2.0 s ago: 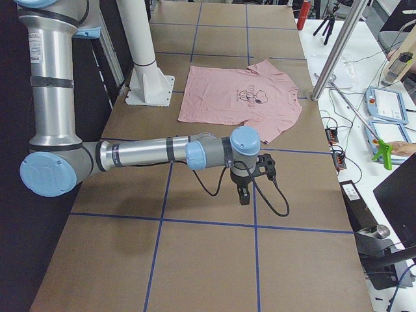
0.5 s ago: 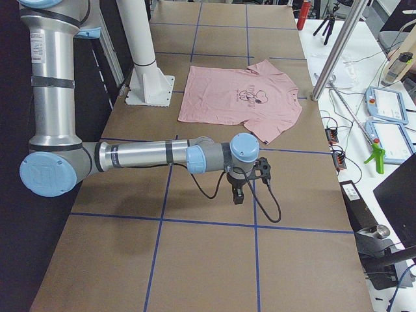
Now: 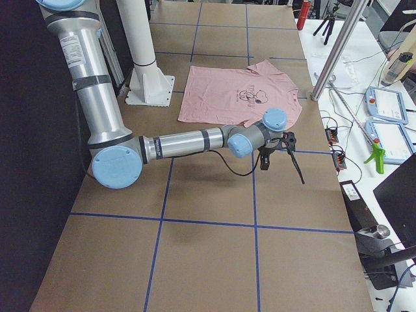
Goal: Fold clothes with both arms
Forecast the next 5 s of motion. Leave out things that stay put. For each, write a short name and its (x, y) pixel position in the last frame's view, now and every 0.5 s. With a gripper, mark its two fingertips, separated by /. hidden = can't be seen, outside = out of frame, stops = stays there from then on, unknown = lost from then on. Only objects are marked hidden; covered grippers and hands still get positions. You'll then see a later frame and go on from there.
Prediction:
robot's right gripper: (262, 148)/(263, 166) (268, 133)/(264, 146) (265, 134)/(261, 144) (268, 137)/(264, 146) (268, 139)/(264, 146) (268, 138)/(265, 145) (268, 140)/(265, 145) (267, 142)/(267, 143) (271, 126)/(271, 126) (273, 109)/(273, 109) (273, 105)/(273, 107)

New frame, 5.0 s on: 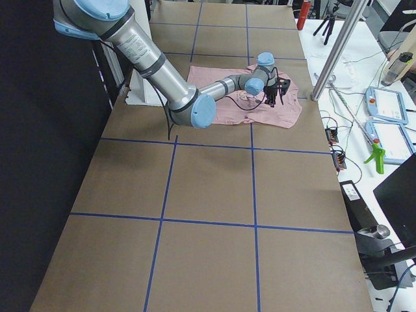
robot's left gripper: outside (253, 14)/(252, 17) (263, 43)/(262, 48) (264, 57)/(263, 62) (263, 60)/(263, 64) (265, 61)/(265, 63) (267, 61)/(267, 61) (270, 67)/(270, 67) (272, 77)/(272, 77) (269, 77)/(269, 79) (246, 71)/(246, 74)
robot's right gripper: (274, 104)/(272, 107) (273, 94)/(268, 106) (266, 97)/(261, 111) (264, 100)/(259, 113) (264, 101)/(259, 114) (264, 102)/(259, 115) (263, 103)/(258, 116) (263, 101)/(258, 114) (263, 101)/(258, 115) (262, 100)/(257, 113) (238, 93)/(232, 106)

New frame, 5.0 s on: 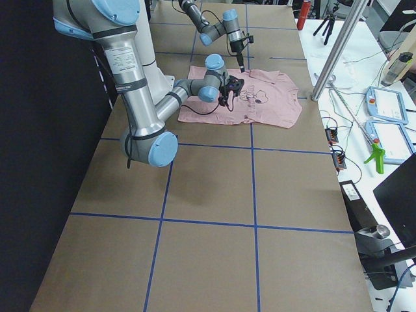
robot's left gripper: (244, 71)/(244, 73) (233, 64)/(233, 65) (233, 64)/(233, 65) (234, 64)/(233, 65) (234, 63)/(233, 65) (235, 63)/(235, 64) (218, 63)/(220, 66) (201, 63)/(204, 68) (197, 63)/(200, 69) stops
robot's right gripper: (235, 92)/(228, 106) (202, 94)/(193, 105) (188, 109)/(180, 116) (184, 114)/(176, 121) (181, 118)/(175, 122) (179, 119)/(178, 120) (180, 115)/(180, 115) stops

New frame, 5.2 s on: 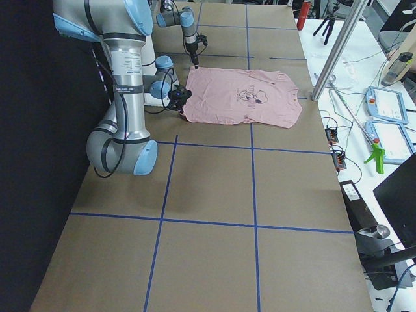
pink printed T-shirt: (240, 97) (240, 97) (240, 97) (240, 97) (240, 96) (242, 97) (245, 97) (249, 97) (255, 97) (257, 98) (259, 98)
robot's left gripper: (195, 63)/(197, 69) (192, 65)/(194, 70) (191, 66)/(193, 70) (191, 68)/(191, 68) (188, 65)/(188, 65) (183, 59)/(183, 59) (200, 63)/(200, 63) (237, 66)/(237, 66) (258, 60)/(258, 60) (267, 62)/(267, 62) (270, 66)/(270, 66)
robot's right gripper: (182, 113)/(182, 113) (182, 113)/(182, 113) (182, 113)/(182, 113) (182, 113)/(182, 113) (180, 111)/(180, 111) (174, 106)/(174, 106) (199, 104)/(199, 104) (239, 113)/(239, 113) (265, 115)/(265, 116) (274, 115)/(274, 115) (280, 120)/(280, 120)

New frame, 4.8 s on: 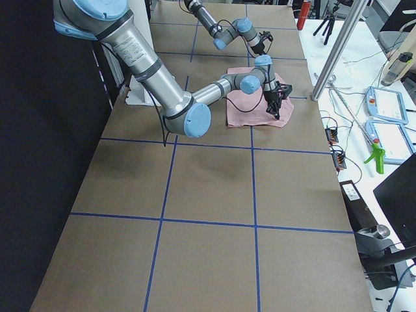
pink printed T-shirt: (259, 98) (259, 98) (259, 98) (259, 98) (259, 98) (259, 98) (259, 98) (259, 98) (253, 100) (235, 104) (217, 108)
robot's left gripper: (270, 65)/(270, 65) (271, 66)/(271, 66) (271, 66)/(271, 66) (271, 65)/(272, 66) (270, 61)/(271, 63) (270, 58)/(271, 60) (268, 58)/(269, 59) (267, 58)/(269, 59) (267, 57)/(268, 59) stops
robot's right gripper: (278, 118)/(278, 118) (280, 121)/(280, 121) (279, 122)/(279, 122) (278, 118)/(275, 123) (264, 107)/(257, 118) (242, 111)/(234, 121) (236, 119)/(229, 125) (234, 121)/(228, 126) (231, 124)/(230, 124) (215, 116)/(215, 116) (172, 105)/(172, 105)

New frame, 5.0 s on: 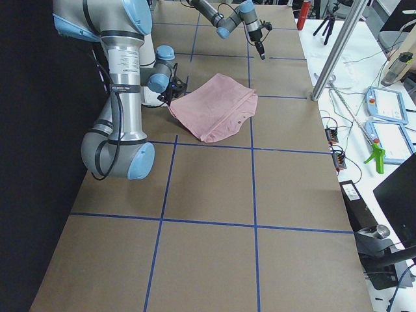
pink printed T-shirt: (215, 108) (211, 110) (208, 111) (205, 112) (205, 112) (205, 112) (207, 110) (211, 106) (215, 102) (226, 97) (241, 90)
robot's left gripper: (263, 58)/(264, 60) (251, 57)/(253, 58) (226, 64)/(229, 67) (215, 70)/(217, 75) (212, 73)/(214, 78) (212, 74)/(214, 79) (212, 75)/(213, 79) (212, 77)/(212, 77) (225, 70)/(225, 70) (255, 64)/(255, 64) (276, 68)/(276, 68)
robot's right gripper: (169, 104)/(169, 104) (165, 99)/(158, 104) (201, 90)/(189, 100) (212, 92)/(200, 102) (212, 93)/(200, 103) (212, 93)/(200, 103) (212, 93)/(200, 103) (212, 93)/(200, 103) (212, 93)/(200, 103) stops

